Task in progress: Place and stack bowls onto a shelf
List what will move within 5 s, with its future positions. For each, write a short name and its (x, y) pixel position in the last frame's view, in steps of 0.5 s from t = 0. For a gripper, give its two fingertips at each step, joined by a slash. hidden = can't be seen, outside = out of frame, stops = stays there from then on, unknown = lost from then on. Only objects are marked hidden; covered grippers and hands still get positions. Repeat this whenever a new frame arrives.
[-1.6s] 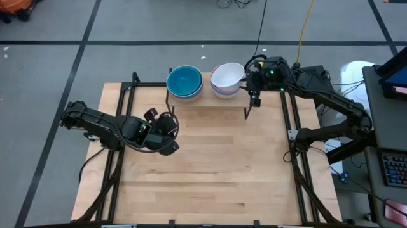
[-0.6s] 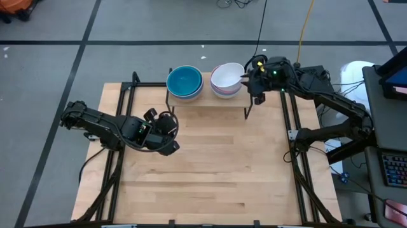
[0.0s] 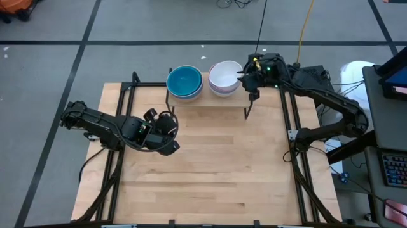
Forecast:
white bowl: (226, 75) (226, 75) (226, 75) (227, 73) (230, 64) (230, 61) (228, 52) (226, 55) (228, 60) (228, 67) (228, 69)
pink bowl: (224, 77) (224, 77) (224, 77) (224, 75) (226, 70) (224, 66) (224, 66) (224, 66) (224, 67) (225, 69) (226, 71)
pale blue bowl: (224, 83) (224, 83) (223, 82) (224, 81) (225, 74) (224, 71) (223, 71) (223, 71) (224, 72) stops
robot's right gripper: (238, 78)/(238, 73) (240, 74)/(240, 68) (235, 86)/(235, 81) (234, 86)/(233, 81) (235, 81)/(235, 80) (235, 79)/(235, 79) (232, 68)/(232, 68) (231, 71)/(231, 71) (233, 77)/(233, 77) (236, 81)/(236, 81) (236, 85)/(236, 85)

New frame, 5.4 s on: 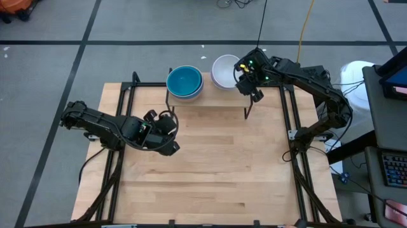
white bowl: (228, 71) (229, 73) (230, 76) (232, 78) (231, 75) stops
pink bowl: (226, 72) (227, 74) (228, 77) stops
pale blue bowl: (226, 75) (227, 76) (228, 79) (230, 83) stops
robot's right gripper: (236, 86)/(236, 86) (237, 87)/(237, 87) (239, 92)/(239, 92) (242, 94)/(242, 94) (240, 92)/(240, 92) (240, 89)/(240, 89) (239, 89)/(238, 88) (239, 88)/(238, 86) (238, 85)/(238, 84) stops

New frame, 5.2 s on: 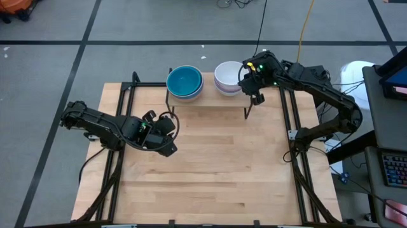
robot's left gripper: (170, 127)/(174, 133) (170, 127)/(174, 133) (170, 127)/(174, 133) (168, 119)/(172, 125) (156, 105)/(159, 111) (138, 93)/(141, 99) (124, 87)/(127, 93) (112, 82)/(114, 88) (99, 78)/(101, 85) (97, 82)/(99, 89) (102, 90)/(104, 96)
robot's right gripper: (239, 84)/(239, 84) (238, 84)/(238, 81) (239, 82)/(239, 78) (252, 77)/(252, 73) (275, 70)/(277, 66) (294, 66)/(297, 61) (315, 68)/(318, 64) (326, 79)/(329, 75) (322, 90)/(323, 86) (318, 96)/(319, 92) (306, 97)/(308, 94)

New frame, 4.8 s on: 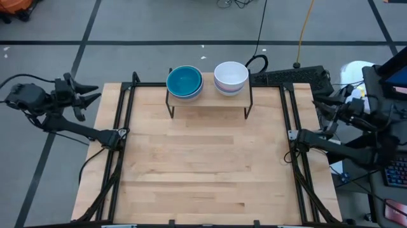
robot's left gripper: (101, 87)/(103, 93) (108, 93)/(110, 99) (122, 97)/(125, 103) (134, 104)/(137, 110) (144, 110)/(147, 115) (151, 115)/(153, 120) (154, 119)/(157, 124) stops
robot's right gripper: (311, 98)/(312, 94) (294, 96)/(295, 93) (275, 97)/(277, 94) (267, 102)/(268, 99) (261, 105)/(262, 103) (258, 109)/(259, 107) (257, 110)/(258, 108) (255, 114)/(256, 112) (254, 119)/(255, 116) stops

